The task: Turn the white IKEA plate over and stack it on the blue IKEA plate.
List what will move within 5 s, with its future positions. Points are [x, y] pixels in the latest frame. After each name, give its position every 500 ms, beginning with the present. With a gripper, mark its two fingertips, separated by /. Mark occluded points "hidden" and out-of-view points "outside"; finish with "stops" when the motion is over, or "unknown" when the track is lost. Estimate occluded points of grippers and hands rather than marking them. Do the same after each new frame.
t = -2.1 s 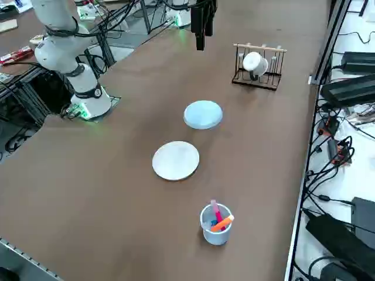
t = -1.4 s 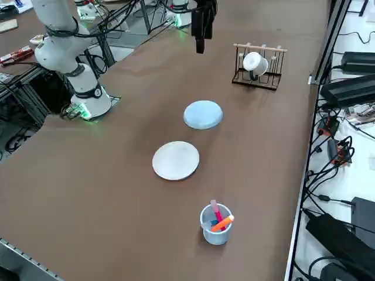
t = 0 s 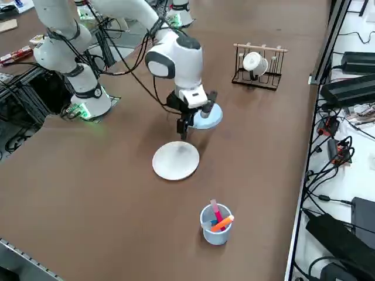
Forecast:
white plate: [176, 160] [177, 161] [179, 162] [181, 156] [187, 129] [193, 103] [198, 82] [202, 65] [207, 48] [206, 58] [204, 69]
gripper: [184, 140]/[191, 126] [183, 149]/[190, 136] [185, 148]/[187, 143] [186, 144]/[187, 143] [189, 130]/[189, 130] [196, 89]/[196, 88] [204, 50]/[204, 50] [204, 29]/[204, 28] [192, 38]/[191, 37] [188, 54]/[187, 54] [187, 70]/[186, 69]

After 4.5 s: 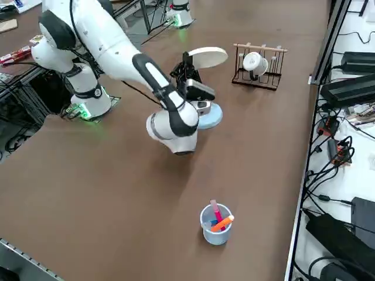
white plate: [206, 58] [204, 69] [202, 81] [202, 89] [202, 94] [202, 99] [203, 102] hidden hidden hidden hidden
gripper: [188, 54]/[187, 54] [187, 70]/[186, 69] [187, 78]/[187, 78] [188, 83]/[187, 83] [189, 89]/[187, 87] [192, 94]/[185, 88] [197, 107]/[187, 98] [204, 127]/[191, 116] [213, 141]/[194, 129] [212, 139]/[194, 123] [207, 128]/[198, 109]

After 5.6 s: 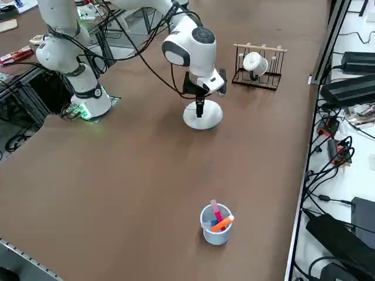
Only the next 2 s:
gripper: [199, 116]/[200, 100] [200, 119]/[202, 104] [201, 121]/[204, 106] [207, 104]/[210, 89] [203, 75]/[209, 60]

